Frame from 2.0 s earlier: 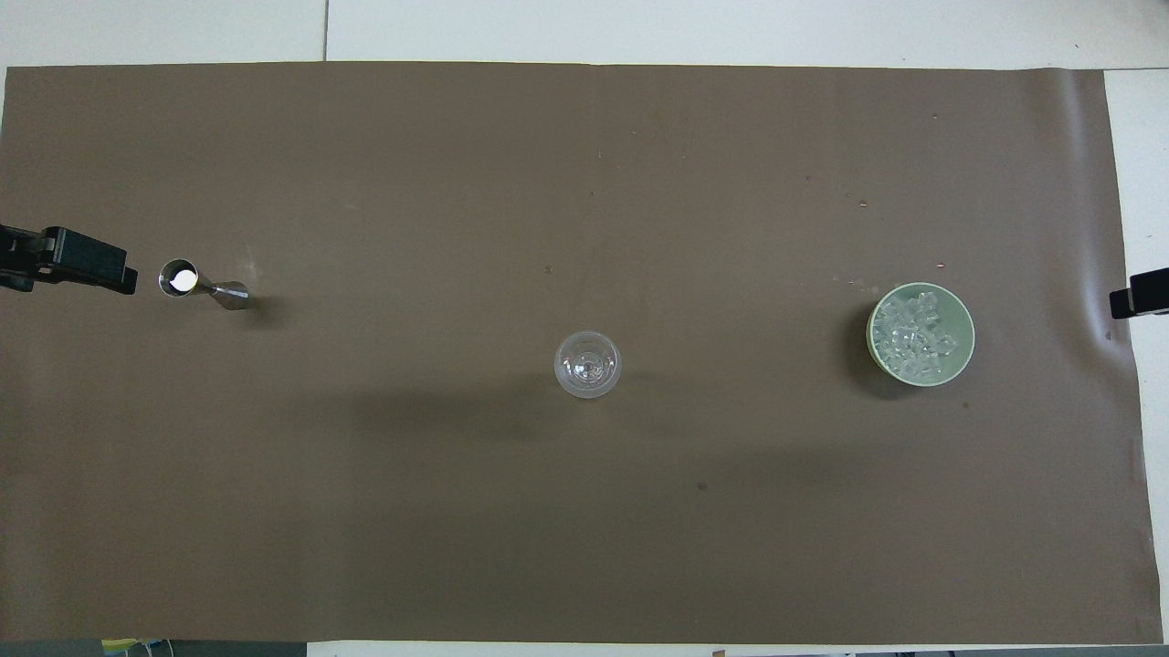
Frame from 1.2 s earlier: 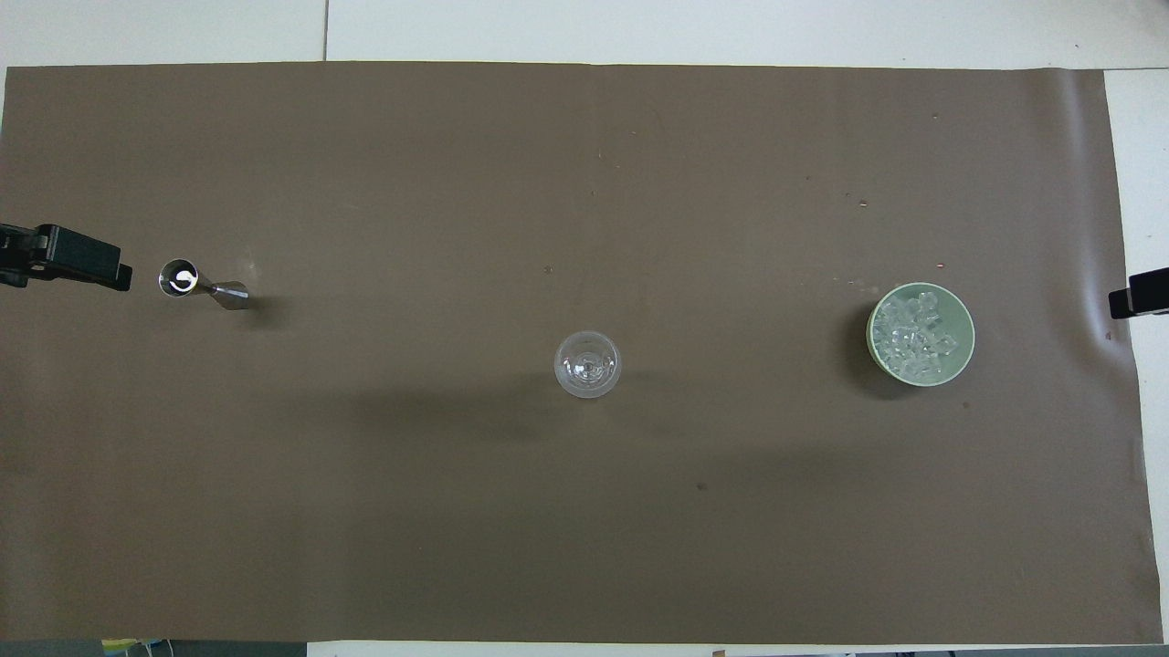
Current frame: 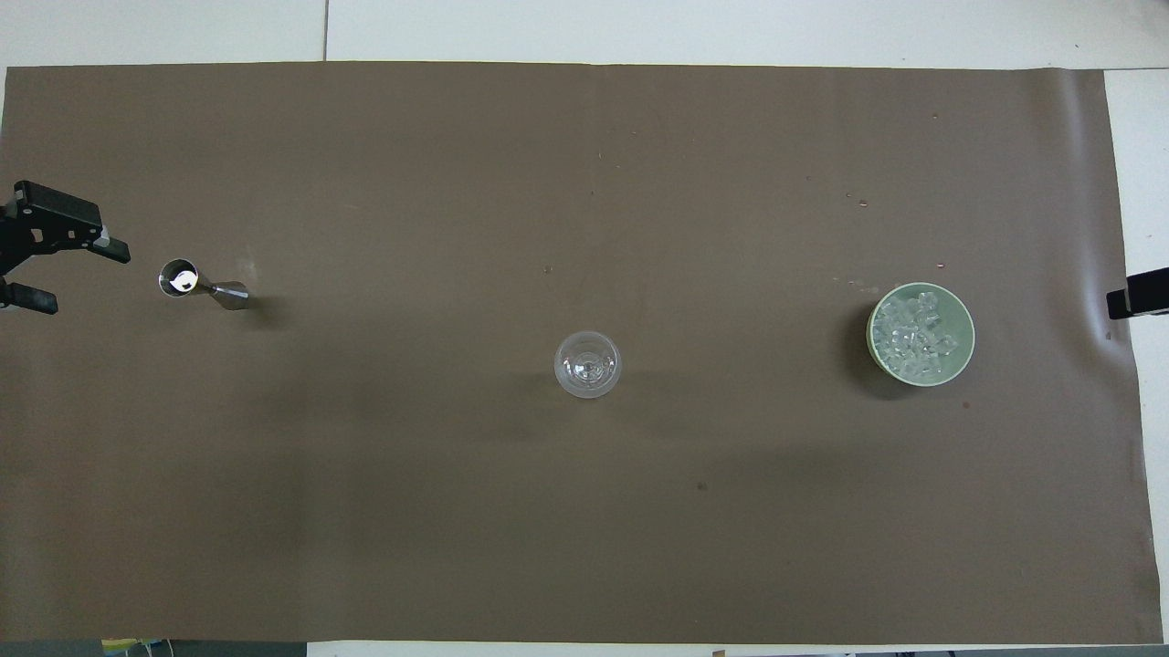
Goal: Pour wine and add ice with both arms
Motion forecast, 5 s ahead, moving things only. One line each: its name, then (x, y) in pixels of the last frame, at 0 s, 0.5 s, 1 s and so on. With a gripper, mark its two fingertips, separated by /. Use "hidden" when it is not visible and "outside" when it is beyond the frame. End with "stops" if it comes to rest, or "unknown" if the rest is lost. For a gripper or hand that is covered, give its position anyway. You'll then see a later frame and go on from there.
metal jigger: (203, 285) (203, 285) (203, 285) (203, 285) (203, 285) (203, 285) (203, 285) (203, 285) (201, 280) (189, 283) (172, 285)
robot's left gripper: (122, 251)/(56, 302) (120, 197)/(99, 271) (124, 207)/(124, 275) (170, 246)/(171, 311) (199, 254)/(207, 317) (210, 246)/(222, 308) (201, 255)/(216, 311) (205, 257)/(219, 307) (216, 272)/(220, 286) (207, 277)/(210, 292) (184, 275)/(186, 292)

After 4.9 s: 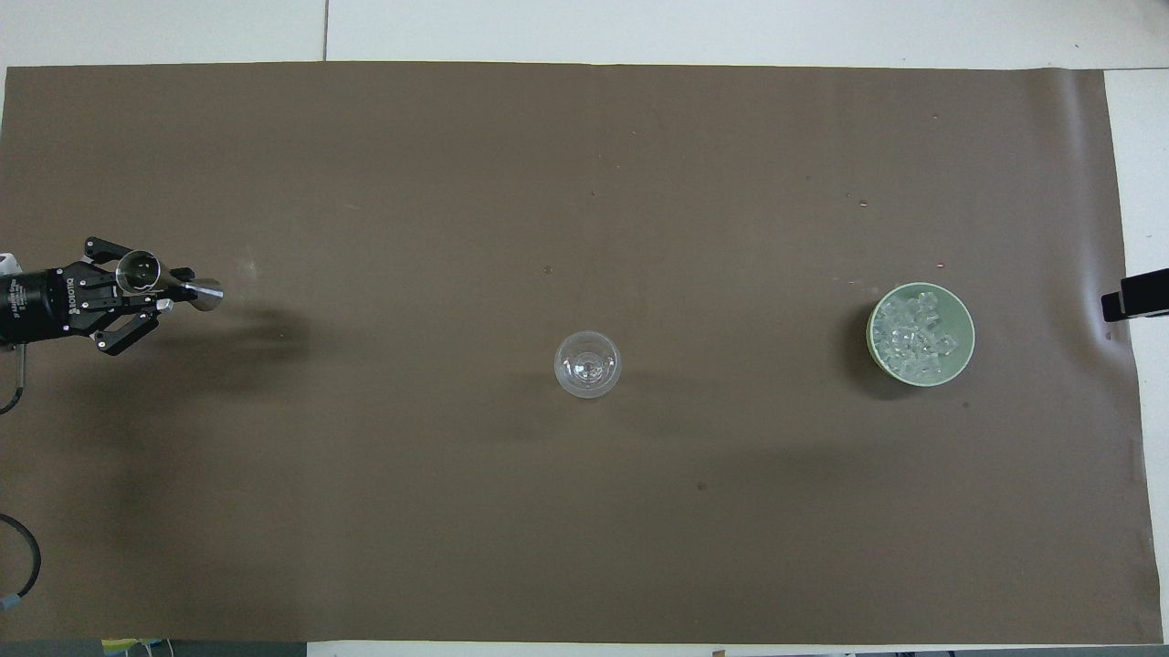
metal jigger: (166, 281) (195, 300) (266, 306) (396, 302) (482, 321) (514, 342) (537, 356) (548, 357) stops
robot's left gripper: (187, 274)/(189, 291) (221, 293)/(222, 312) (303, 301)/(302, 320) (421, 298)/(421, 317) (487, 323)/(486, 342) (522, 340)/(522, 358) (520, 349)/(518, 368) (526, 346)/(524, 365) (524, 339)/(522, 357) (522, 339)/(519, 358) (519, 331)/(515, 349)

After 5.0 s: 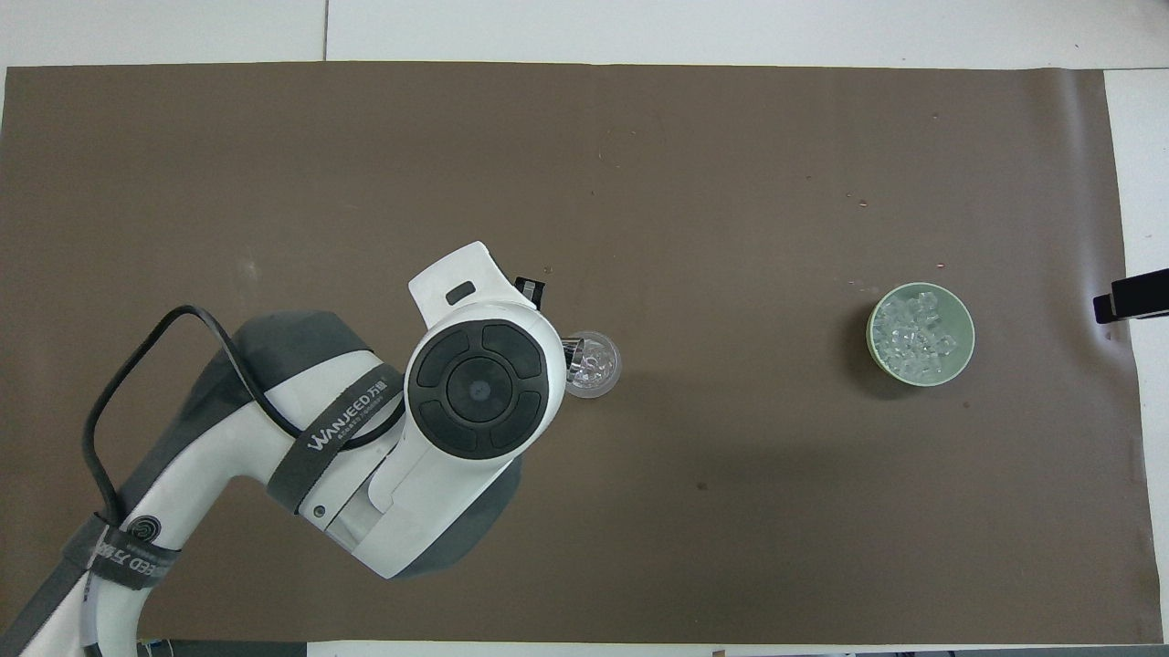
metal jigger: (555, 358) hidden hidden (562, 348) (481, 289) (356, 288) (284, 287) (230, 259) (215, 249) (211, 252) (210, 261)
robot's left gripper: (520, 333)/(516, 351) (525, 328)/(519, 346) (526, 333)/(520, 351) (524, 325)/(520, 344) (466, 279)/(464, 299) (363, 275)/(361, 294) (297, 279)/(297, 297) (249, 253)/(250, 270) (224, 241)/(226, 257) (225, 246)/(228, 261) (227, 254)/(230, 276)
robot's right gripper: outside/(1104, 310) (1135, 287)/(1042, 298) (1041, 299)/(964, 312) (982, 302)/(912, 319) (955, 292)/(898, 331) (943, 304)/(897, 348) (926, 307)/(893, 346) (923, 319)/(895, 351) (917, 313)/(891, 343) stops

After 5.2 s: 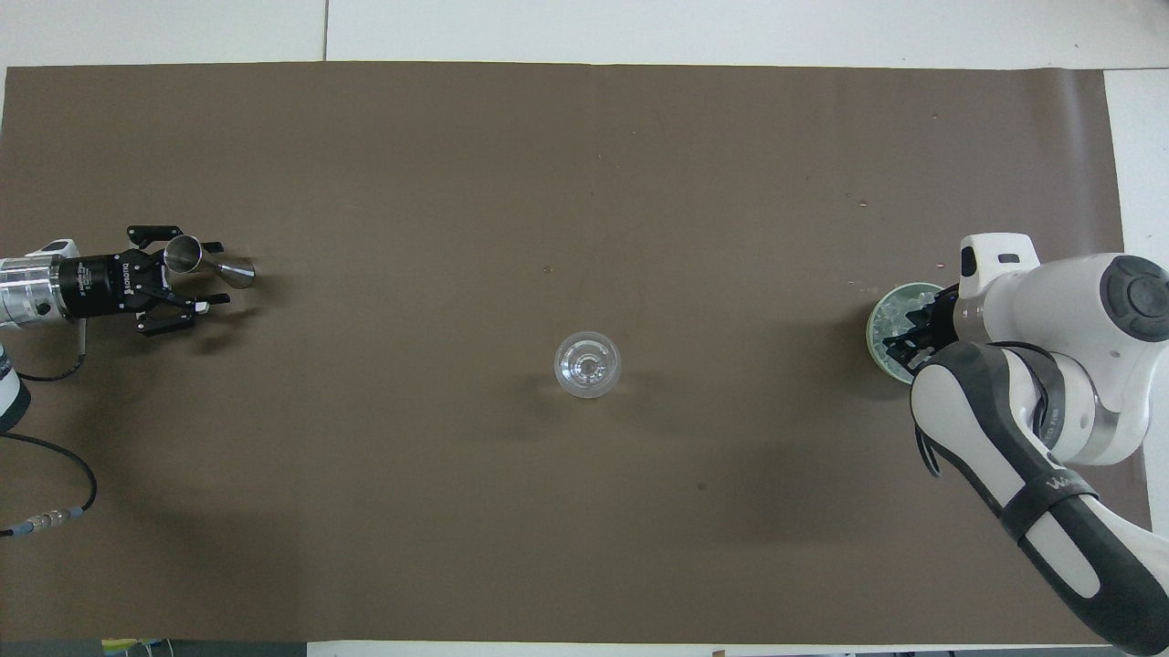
clear ice cube: (893, 345) (893, 345) (893, 345) (893, 345) (897, 336) (888, 318) hidden hidden hidden hidden hidden
robot's left gripper: (219, 250)/(225, 293) (184, 244)/(185, 309) (115, 234)/(107, 302) (41, 195)/(34, 272) (61, 187)/(28, 263) (117, 216)/(46, 263) (71, 273)/outside (58, 297)/outside (53, 302)/outside (52, 301)/outside (60, 298)/outside
robot's right gripper: (910, 318)/(889, 342) (908, 322)/(889, 343) (904, 326)/(892, 340) (904, 326)/(892, 339) (907, 322)/(895, 335) (915, 293)/(900, 305) (803, 287)/(782, 296) (649, 342)/(625, 347) (594, 357)/(570, 360) (602, 356)/(580, 358) (603, 360)/(580, 363)

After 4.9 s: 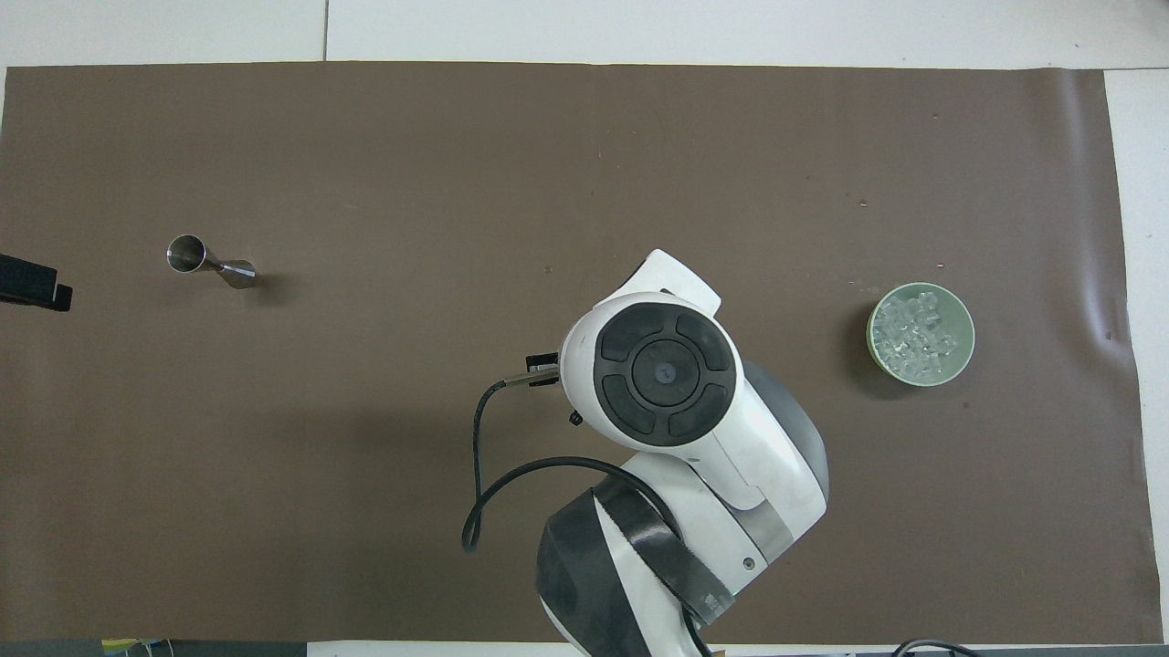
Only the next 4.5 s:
robot's right gripper: (604, 358)/(581, 361) (603, 358)/(581, 361) (608, 357)/(577, 362) (630, 343)/(590, 348) (830, 276)/(736, 266) (1014, 266)/(917, 254) (1137, 305)/(1034, 301) outside/(1128, 325) outside/(1119, 334) outside/(1127, 338)

